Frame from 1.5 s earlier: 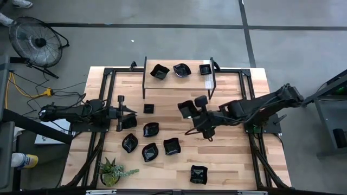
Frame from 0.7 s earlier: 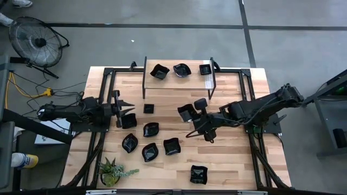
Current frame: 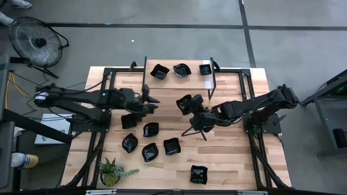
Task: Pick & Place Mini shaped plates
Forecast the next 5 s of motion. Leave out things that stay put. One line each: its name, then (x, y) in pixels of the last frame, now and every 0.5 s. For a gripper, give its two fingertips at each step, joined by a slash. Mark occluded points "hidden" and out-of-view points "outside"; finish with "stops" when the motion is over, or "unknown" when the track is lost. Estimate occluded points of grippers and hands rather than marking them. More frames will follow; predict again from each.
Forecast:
black wavy square plate: (185, 105) (186, 106) (187, 107) (188, 108) (188, 108) (188, 108) (188, 108) (188, 107) (185, 101) (172, 82) (161, 67)
robot's left gripper: (160, 101)/(159, 105) (172, 105)/(170, 107) (179, 107)/(176, 109) (181, 108)/(178, 110) (182, 109)/(179, 111) (182, 109)/(180, 109) (181, 109)/(181, 109) (181, 109)/(181, 109) (180, 103)/(180, 103) (165, 84)/(165, 85) (155, 73)/(155, 73)
robot's right gripper: (191, 111)/(191, 111) (192, 113)/(192, 113) (193, 114)/(193, 114) (193, 114)/(193, 114) (192, 114)/(192, 114) (192, 114)/(192, 114) (193, 114)/(192, 114) (191, 118)/(189, 114) (192, 113)/(190, 106) (197, 108)/(198, 100) (198, 108)/(199, 100)

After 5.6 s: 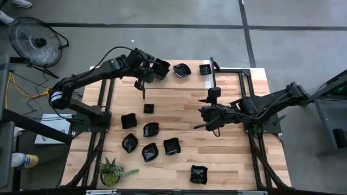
robot's left gripper: (155, 73)/(155, 73) (154, 75)/(154, 75) (154, 76)/(154, 76) (154, 76)/(154, 76) (154, 76)/(154, 76) (154, 77)/(154, 77) (155, 75)/(154, 77) (153, 72)/(152, 75) (151, 85)/(150, 88) (153, 107)/(151, 110) (151, 121)/(149, 124)
robot's right gripper: (198, 109)/(199, 101) (198, 110)/(199, 102) (198, 110)/(199, 102) (198, 110)/(199, 102) (198, 111)/(198, 103) (198, 111)/(198, 103) (198, 112)/(199, 103) (198, 112)/(199, 104) (199, 117)/(199, 109) (203, 132)/(203, 123) (208, 156)/(208, 148)

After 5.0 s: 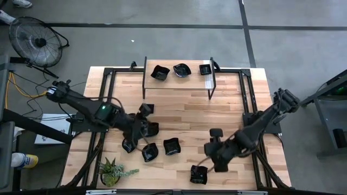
black wavy square plate: (199, 174) (199, 174) (199, 174) (199, 174) (199, 174) (199, 174) (199, 174) (196, 171) (192, 163) (187, 157) (181, 150)
robot's left gripper: (151, 121)/(149, 124) (150, 125)/(148, 127) (150, 125)/(149, 128) (150, 125)/(149, 128) (150, 125)/(149, 128) (150, 125)/(149, 128) (150, 125)/(148, 128) (150, 125)/(149, 128) (158, 127)/(157, 129) (170, 132)/(168, 133) (172, 138)/(169, 138)
robot's right gripper: (208, 156)/(208, 148) (211, 173)/(206, 166) (212, 174)/(206, 170) (209, 175)/(203, 172) (208, 175)/(204, 173) (207, 175)/(205, 173) (206, 172)/(204, 171) (204, 170)/(204, 170) (201, 162)/(200, 162) (197, 154)/(197, 154) (191, 150)/(190, 150)

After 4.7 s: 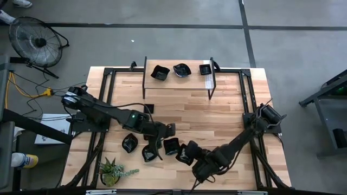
black wavy square plate: (185, 154) (178, 148) (175, 146) (175, 147) (175, 147) (174, 147) (174, 147) (172, 140) (170, 122) (164, 92) (160, 71)
robot's left gripper: (172, 135)/(169, 135) (171, 139)/(168, 139) (170, 139)/(168, 139) (171, 139)/(168, 139) (171, 139)/(168, 139) (170, 139)/(169, 139) (169, 139)/(169, 139) (167, 134)/(167, 134) (162, 118)/(162, 118) (155, 89)/(155, 89) (151, 74)/(151, 74)
robot's right gripper: (195, 153)/(194, 153) (189, 147)/(189, 147) (185, 143)/(185, 143) (184, 145)/(184, 145) (183, 145)/(183, 145) (183, 145)/(183, 145) (183, 145)/(182, 145) (187, 139)/(183, 135) (198, 136)/(197, 130) (193, 138)/(193, 133) (188, 127)/(189, 122)

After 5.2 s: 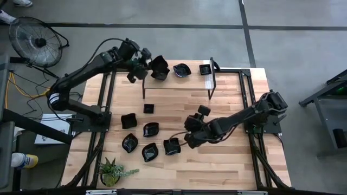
black wavy square plate: (158, 64) (161, 67) (162, 70) (161, 71) stops
robot's left gripper: (151, 68)/(151, 68) (153, 70)/(153, 70) (154, 74)/(154, 74) (154, 76)/(154, 76) (154, 75)/(154, 76) (154, 74)/(154, 76) (150, 79)/(149, 81) (149, 101)/(148, 103) (146, 115)/(145, 117) (147, 125)/(146, 127) (147, 125)/(146, 127)
robot's right gripper: (187, 119)/(189, 115) (194, 113)/(197, 110) (194, 115)/(197, 111) (194, 116)/(197, 113) (194, 117)/(197, 113) (194, 118)/(197, 114) (187, 138)/(187, 134) (181, 143)/(182, 139) (181, 144)/(184, 141) (180, 145)/(183, 141) (176, 146)/(181, 142)

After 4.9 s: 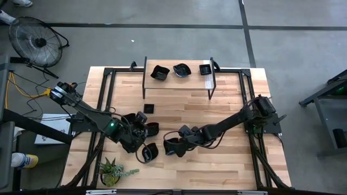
black wavy square plate: (172, 146) (172, 146) (172, 146) (172, 146) (173, 147) (174, 147) (174, 140) (173, 126) (173, 117) (175, 107) (177, 107)
robot's left gripper: (147, 125)/(146, 127) (147, 125)/(146, 127) (147, 125)/(146, 127) (147, 125)/(146, 127) (147, 125)/(146, 127) (148, 126)/(147, 127) (149, 126)/(148, 128) (152, 125)/(151, 126) (158, 120)/(158, 122) (160, 107)/(161, 110) (166, 110)/(166, 112)
robot's right gripper: (176, 145)/(181, 140) (176, 145)/(180, 141) (176, 146)/(180, 142) (176, 145)/(179, 142) (177, 145)/(179, 143) (178, 144)/(178, 143) (176, 135)/(176, 135) (177, 120)/(177, 120) (176, 112)/(176, 112) (184, 102)/(184, 102) (183, 103)/(183, 103)

